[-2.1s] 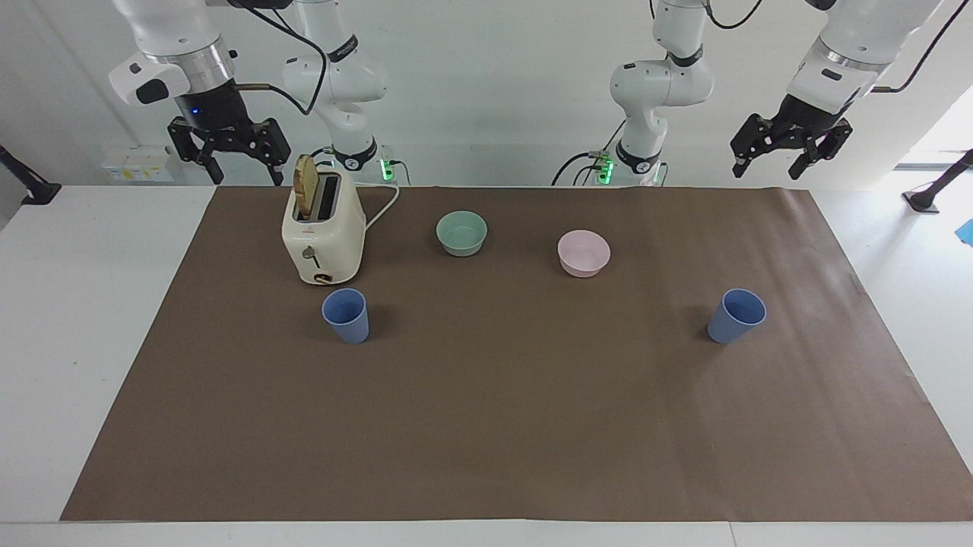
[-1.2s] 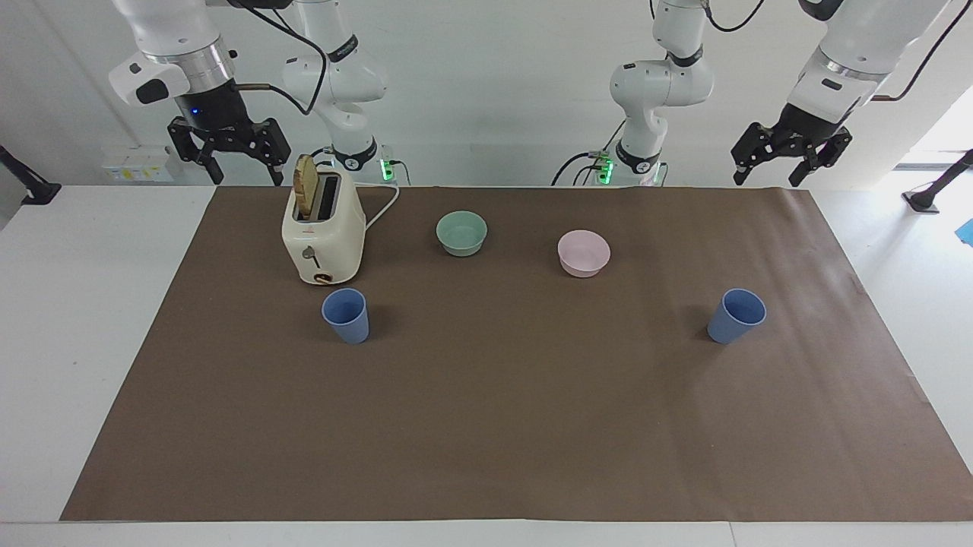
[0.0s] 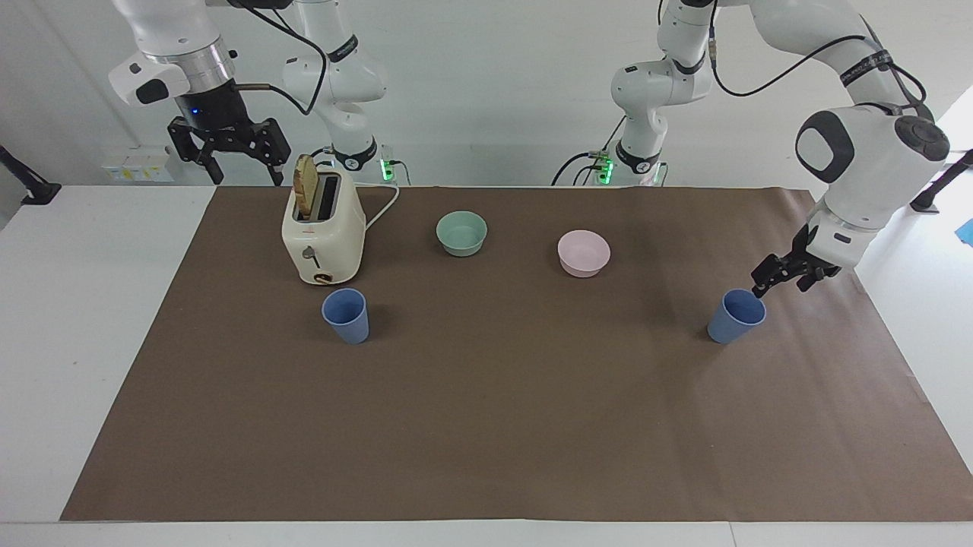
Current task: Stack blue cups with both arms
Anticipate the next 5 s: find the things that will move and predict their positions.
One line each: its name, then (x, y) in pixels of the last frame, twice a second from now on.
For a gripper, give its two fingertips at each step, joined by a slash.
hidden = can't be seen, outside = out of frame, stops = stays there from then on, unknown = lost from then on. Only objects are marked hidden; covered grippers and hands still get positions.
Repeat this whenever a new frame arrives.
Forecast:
blue cup: (736, 316) (736, 316) (737, 320) (701, 322) (575, 312) (531, 317) (519, 319) stops
robot's left gripper: (756, 310)/(795, 302) (751, 315)/(775, 310) (762, 317)/(764, 317) (717, 318)/(719, 317) (584, 299)/(586, 299) (548, 314)/(550, 314) (533, 313)/(535, 313) (527, 317)/(554, 313) (604, 303)/(648, 296) (680, 279)/(728, 277) (710, 250)/(761, 252)
robot's right gripper: (222, 181)/(277, 183) (222, 181)/(277, 183) (222, 181)/(277, 183) (222, 181)/(277, 183) (222, 181)/(277, 183) (222, 181)/(277, 183) (222, 181)/(277, 183) (222, 181)/(277, 183) (220, 177)/(275, 180) (235, 201)/(287, 203) (261, 267)/(309, 269)

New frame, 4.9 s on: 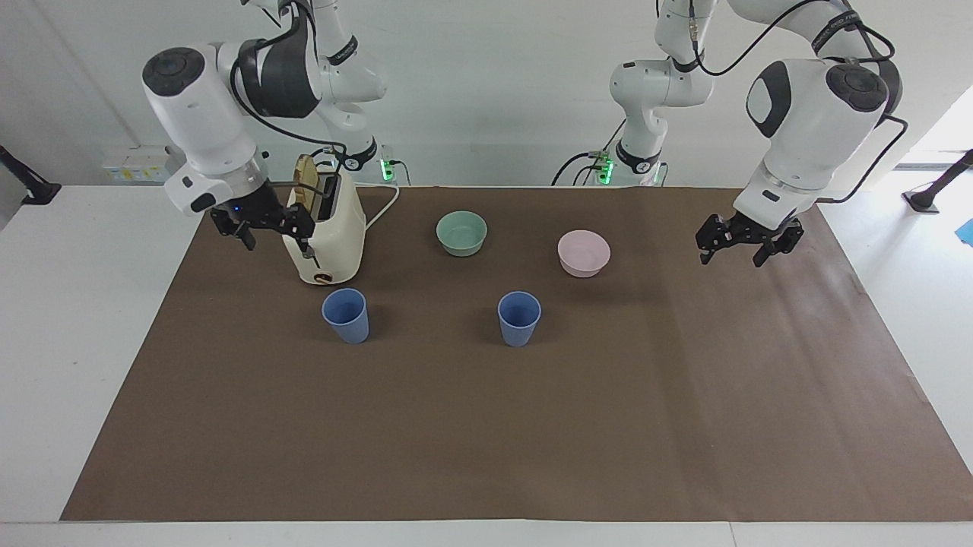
blue cup: (347, 315) (347, 315) (347, 315) (347, 315) (351, 315) (359, 305) (446, 284) (468, 277) (482, 280) (517, 291) (517, 295)
robot's left gripper: (709, 255)/(760, 257) (729, 213)/(783, 214) (738, 192)/(793, 194) stops
robot's right gripper: (259, 259)/(307, 260) (288, 300)/(334, 300) (299, 314)/(342, 313) (316, 319)/(337, 318) (333, 317)/(335, 317) (358, 299)/(360, 299) (422, 283)/(424, 283) (473, 276)/(475, 276) (499, 288)/(501, 287) (498, 291)/(500, 291) (495, 296)/(498, 296)

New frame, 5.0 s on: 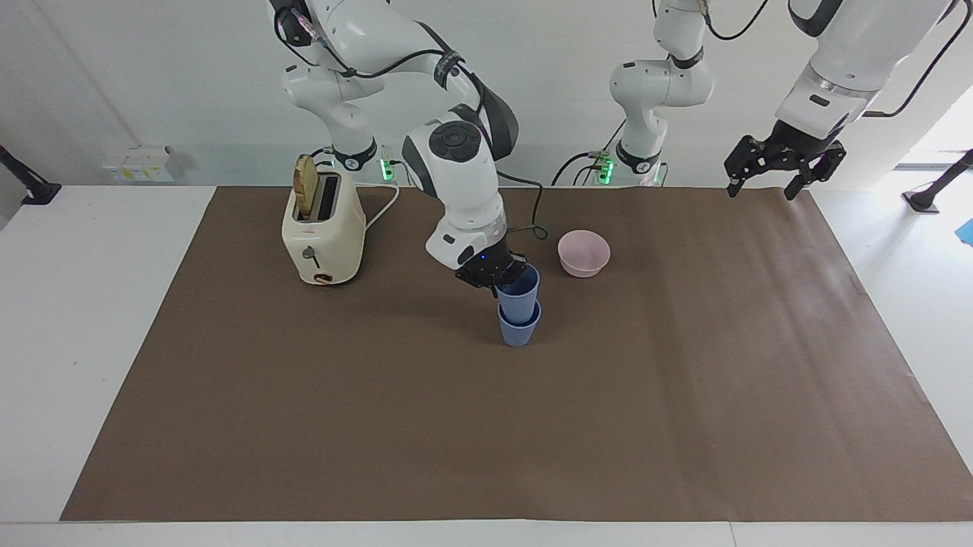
robot's right gripper: (495, 296)/(498, 296) (495, 306)/(498, 305) (480, 305)/(513, 302) (469, 304)/(514, 300) (394, 275)/(444, 275) (299, 231)/(355, 231) (268, 211)/(325, 215) (247, 200)/(303, 204) (250, 192)/(305, 196) stops

